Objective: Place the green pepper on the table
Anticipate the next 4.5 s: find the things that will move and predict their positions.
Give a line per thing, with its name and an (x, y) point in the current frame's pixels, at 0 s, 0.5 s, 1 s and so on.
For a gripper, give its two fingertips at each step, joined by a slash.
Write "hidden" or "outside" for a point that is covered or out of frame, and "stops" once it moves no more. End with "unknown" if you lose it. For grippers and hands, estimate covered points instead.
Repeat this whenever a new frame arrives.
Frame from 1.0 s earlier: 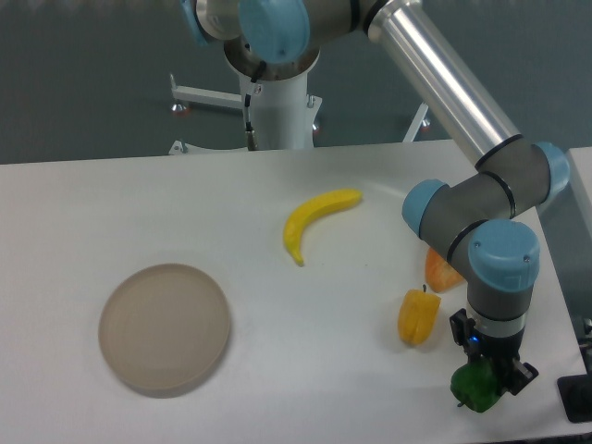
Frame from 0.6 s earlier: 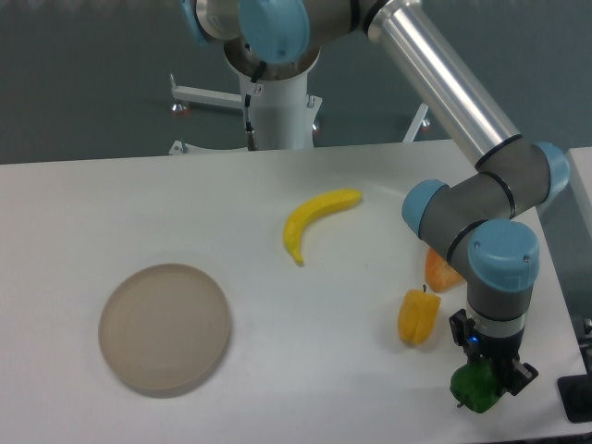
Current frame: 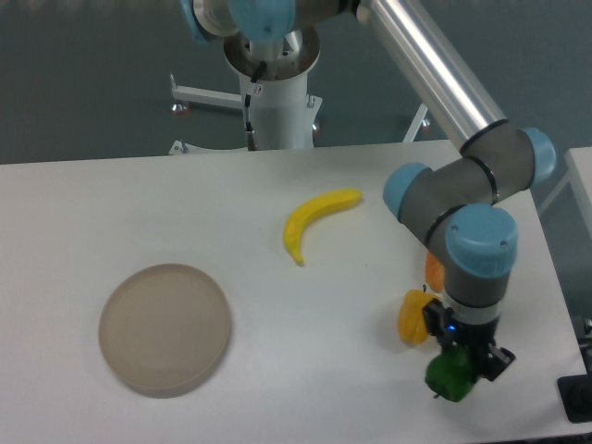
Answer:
green bell pepper: (452, 373) (360, 340) (295, 323) (291, 330) (290, 333) (294, 333) (299, 332) stops
gripper: (476, 373)/(458, 359) (382, 339)/(362, 328) (306, 317)/(288, 308) (305, 327)/(287, 318) (306, 332)/(290, 321) (313, 334)/(290, 319) (331, 334)/(288, 308) (387, 330)/(339, 306) (439, 325)/(389, 301) (468, 333)/(416, 308)

